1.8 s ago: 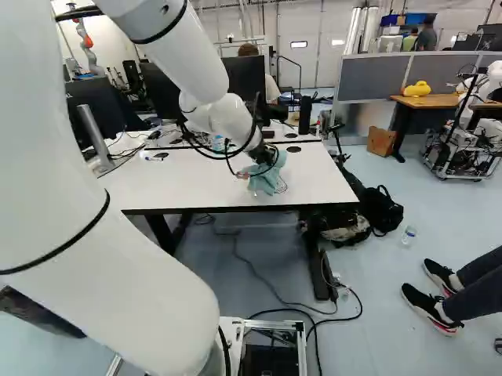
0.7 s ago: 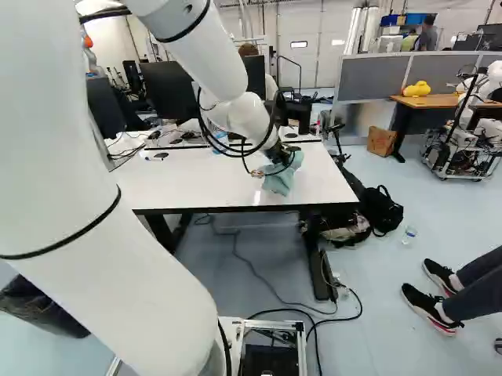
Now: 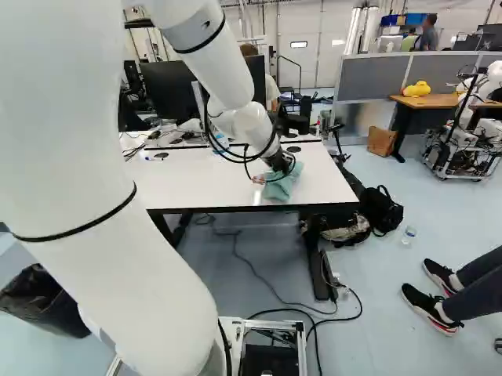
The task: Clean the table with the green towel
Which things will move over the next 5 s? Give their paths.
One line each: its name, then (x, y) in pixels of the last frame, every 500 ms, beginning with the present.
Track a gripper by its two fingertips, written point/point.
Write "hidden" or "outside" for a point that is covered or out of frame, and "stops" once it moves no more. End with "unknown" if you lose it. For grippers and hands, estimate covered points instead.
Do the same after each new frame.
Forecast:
green towel: (282, 182) (281, 185) (280, 187) (278, 190) (278, 191) (281, 189) (285, 187) (283, 180) (280, 173) (273, 174) (266, 177)
robot's right gripper: (285, 174)/(290, 176) (284, 175)/(289, 176) (283, 178)/(288, 180) (280, 183)/(285, 185) (278, 188)/(283, 190) (283, 189)/(288, 191) (290, 183)/(294, 185) (288, 177)/(292, 178) (284, 171)/(289, 172) (275, 169)/(279, 170) (268, 174)/(273, 176)

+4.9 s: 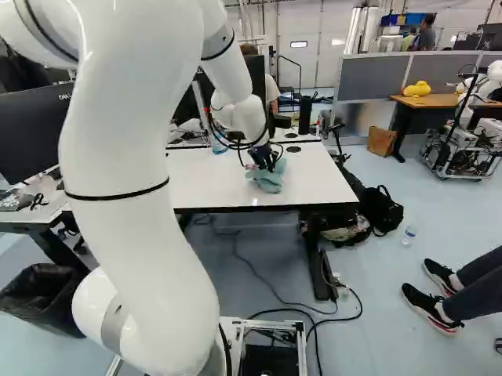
green towel: (267, 175) (263, 182) (266, 189) (272, 195) (280, 194) (282, 186) (279, 179) (274, 175) (267, 173) (263, 175) (264, 182)
robot's right gripper: (269, 173)/(274, 174) (265, 180)/(270, 181) (266, 187)/(271, 188) (276, 191)/(281, 193) (287, 189)/(292, 191) (287, 182)/(292, 184) (283, 175)/(288, 177) (277, 169)/(282, 171) (268, 168)/(273, 169) (266, 173)/(270, 174) (267, 179)/(272, 181)

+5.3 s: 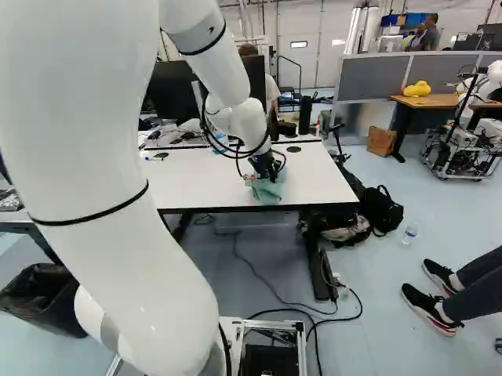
green towel: (267, 186) (265, 186) (254, 185) (243, 187) (237, 189) (237, 184) (241, 171) (249, 167) (261, 166) (263, 168) (265, 172)
robot's right gripper: (271, 183)/(276, 184) (270, 183)/(275, 184) (258, 176)/(263, 177) (246, 180)/(251, 181) (241, 182)/(246, 183) (241, 176)/(247, 177) (244, 164)/(249, 165) (253, 160)/(258, 161) (265, 159)/(270, 160) (267, 161)/(272, 162) (264, 169)/(269, 171)

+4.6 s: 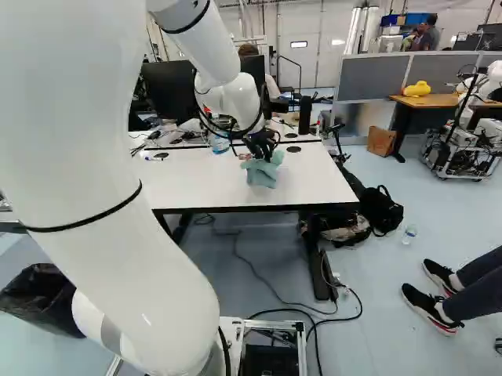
green towel: (263, 169) (265, 173) (268, 177) (272, 178) (273, 180) (274, 183) (274, 183) (279, 180) (279, 174) (271, 171) (266, 173)
robot's right gripper: (267, 163)/(271, 164) (265, 171)/(270, 172) (271, 171)/(276, 173) (277, 171)/(282, 172) (277, 171)/(283, 173) (277, 179)/(282, 180) (277, 181)/(282, 182) (285, 178)/(289, 179) (283, 172)/(288, 173) (276, 168)/(280, 169) (269, 171)/(273, 172)

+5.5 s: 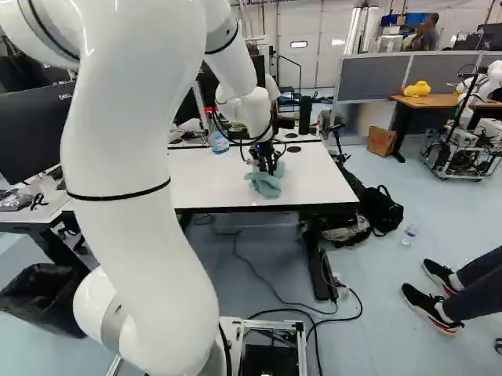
green towel: (265, 179) (274, 183) (281, 179) (277, 174) (274, 169) (267, 170) (264, 175) (264, 182) (260, 182) (246, 179) (235, 183)
robot's right gripper: (269, 177)/(274, 179) (279, 180)/(284, 182) (286, 176)/(291, 178) (285, 170)/(289, 171) (279, 166)/(283, 167) (270, 168)/(275, 169) (267, 174)/(272, 175) (268, 180)/(272, 182) (263, 177)/(268, 178) (251, 172)/(256, 173) (238, 176)/(244, 176)

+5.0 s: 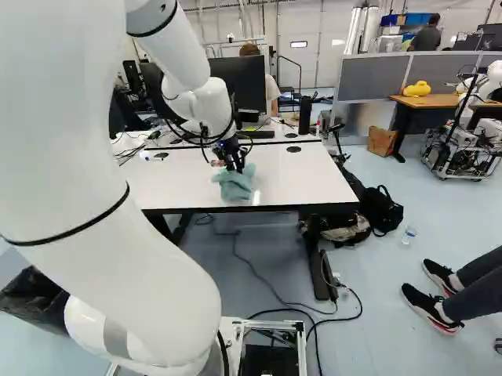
green towel: (235, 183) (238, 181) (241, 180) (246, 179) (258, 176) (269, 174) (273, 176) (273, 176) (274, 180) (276, 184) (283, 183)
robot's right gripper: (238, 176)/(244, 176) (232, 179)/(237, 179) (237, 176)/(243, 177) (250, 172)/(255, 173) (262, 169)/(267, 170) (274, 167)/(279, 168) (276, 170)/(281, 171) (276, 173)/(281, 174) (280, 177)/(284, 179) (281, 182)/(286, 184) (293, 180)/(297, 182)

